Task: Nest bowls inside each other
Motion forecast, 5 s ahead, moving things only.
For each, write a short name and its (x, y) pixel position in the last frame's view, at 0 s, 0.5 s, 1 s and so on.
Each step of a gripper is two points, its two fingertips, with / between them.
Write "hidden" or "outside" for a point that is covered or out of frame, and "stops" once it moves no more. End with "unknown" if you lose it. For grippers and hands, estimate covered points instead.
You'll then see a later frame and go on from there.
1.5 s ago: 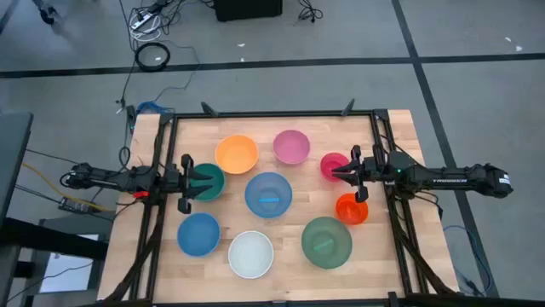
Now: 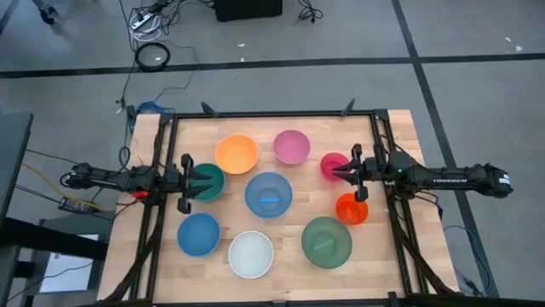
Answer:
translucent green bowl: (327, 242) (327, 242) (327, 242) (327, 242) (327, 242) (327, 242) (327, 242) (327, 241) (327, 237) (284, 201) (273, 185)
robot's left gripper: (212, 179)/(212, 186) (202, 168)/(201, 176) (204, 162)/(204, 170) (217, 185)/(218, 193) (224, 198)/(224, 206) (223, 202)/(223, 210) (222, 210)/(222, 218) (221, 210)/(222, 218) (222, 209)/(223, 217) (227, 199)/(228, 207) (228, 198)/(229, 206)
robot's right gripper: (332, 173)/(332, 170) (340, 165)/(340, 162) (335, 158)/(334, 155) (340, 184)/(341, 181) (334, 210)/(335, 207) (328, 219)/(330, 213) (329, 223)/(330, 213) (328, 219)/(329, 211) (326, 212)/(326, 212) (287, 178)/(287, 178) (280, 170)/(280, 170)

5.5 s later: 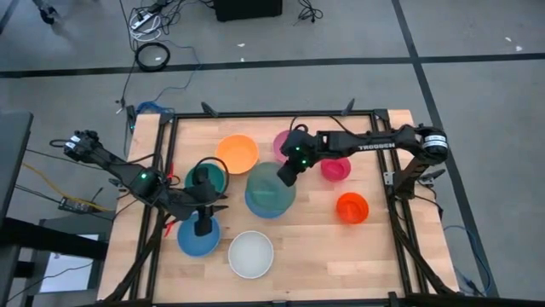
translucent green bowl: (271, 188) (273, 188) (273, 193) (273, 195) stops
robot's left gripper: (227, 198)/(228, 206) (224, 197)/(225, 205) (224, 197)/(225, 205) (224, 197)/(225, 205) (223, 197)/(225, 205) (223, 197)/(224, 206) (222, 200)/(223, 208) (218, 196)/(219, 205) (221, 185)/(221, 193) (232, 170)/(231, 178) (236, 172)/(235, 179)
robot's right gripper: (281, 173)/(281, 173) (284, 173)/(284, 173) (283, 177)/(284, 177) (283, 179)/(285, 176) (285, 173)/(288, 169) (279, 169)/(281, 167) (279, 179)/(280, 177) (286, 167)/(286, 166) (313, 175)/(313, 174) (308, 201)/(308, 200) (307, 204)/(307, 204)

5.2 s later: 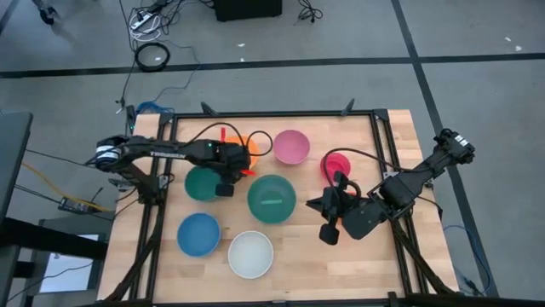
light orange bowl: (237, 154) (238, 153) (244, 142) (274, 179) (270, 190) (271, 195) stops
robot's left gripper: (236, 170)/(235, 177) (238, 173)/(238, 175) (241, 163)/(241, 164) (263, 204)/(263, 204) (262, 214)/(261, 214) (264, 213)/(263, 216) (262, 220)/(261, 224) (219, 215)/(219, 219) (199, 215)/(200, 218) (185, 214)/(187, 221) (187, 216)/(188, 224)
robot's right gripper: (307, 204)/(307, 204) (307, 205)/(307, 204) (307, 204)/(307, 204) (308, 204)/(308, 204) (308, 204)/(308, 204) (308, 204)/(308, 204) (308, 205)/(308, 205) (319, 203)/(319, 203) (326, 205)/(326, 205) stops

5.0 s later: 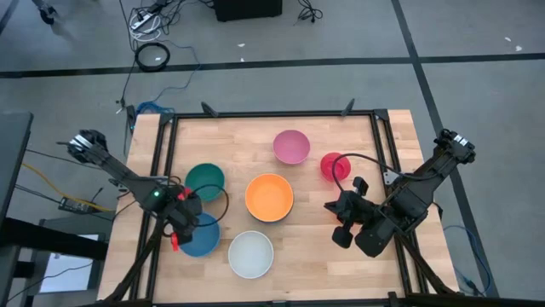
robot's left gripper: (187, 216)/(188, 224) (190, 218)/(191, 225) (190, 219)/(191, 225) (190, 220)/(191, 227) (188, 223)/(190, 229) (193, 226)/(194, 233) (189, 213)/(192, 219) (189, 218)/(191, 225) (188, 217)/(190, 223) (193, 215)/(195, 222) (196, 216)/(198, 223)

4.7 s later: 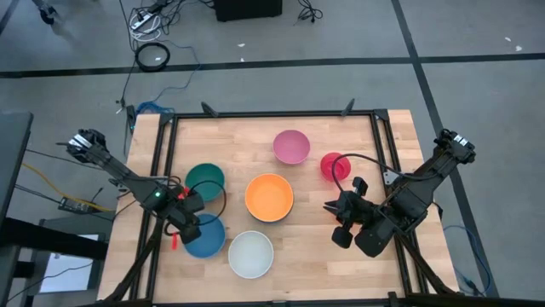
solid blue bowl: (204, 236) (204, 236) (205, 241) (215, 235) (236, 219) (261, 199) (266, 202) stops
robot's left gripper: (193, 215)/(196, 222) (197, 216)/(199, 223) (201, 222)/(201, 223) (200, 221)/(201, 222) (233, 191)/(233, 191) (259, 176)/(259, 176) (260, 182)/(261, 184) (263, 180)/(264, 186) (224, 173)/(226, 180) (203, 170)/(206, 178) (202, 171)/(205, 179)
robot's right gripper: (324, 207)/(325, 205) (324, 207)/(325, 205) (324, 207)/(325, 205) (324, 207)/(325, 205) (323, 205)/(324, 203) (323, 205)/(324, 202) (323, 205)/(324, 203) (321, 198)/(323, 194) (308, 166)/(311, 157) (300, 164)/(301, 155) (297, 167)/(296, 159)

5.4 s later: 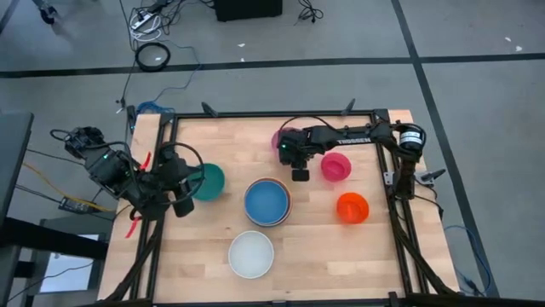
light pink bowl: (290, 146) (281, 164) (272, 183) (267, 198) (268, 206) (269, 206) (269, 204) (270, 205) stops
robot's left gripper: (202, 170)/(204, 177) (200, 168)/(203, 176) (200, 167)/(203, 174) (198, 172)/(202, 179) (202, 191)/(204, 197) (200, 188)/(203, 194) (200, 189)/(203, 195) (202, 189)/(205, 195) (199, 188)/(202, 194) stops
robot's right gripper: (293, 163)/(293, 158) (293, 152)/(293, 152) (273, 204)/(273, 204) (271, 215)/(271, 215) (277, 225)/(276, 218) (276, 227)/(276, 218) (275, 223)/(275, 216) (278, 223)/(278, 218) (281, 237)/(281, 231) (284, 233)/(284, 228) (287, 229)/(287, 223)

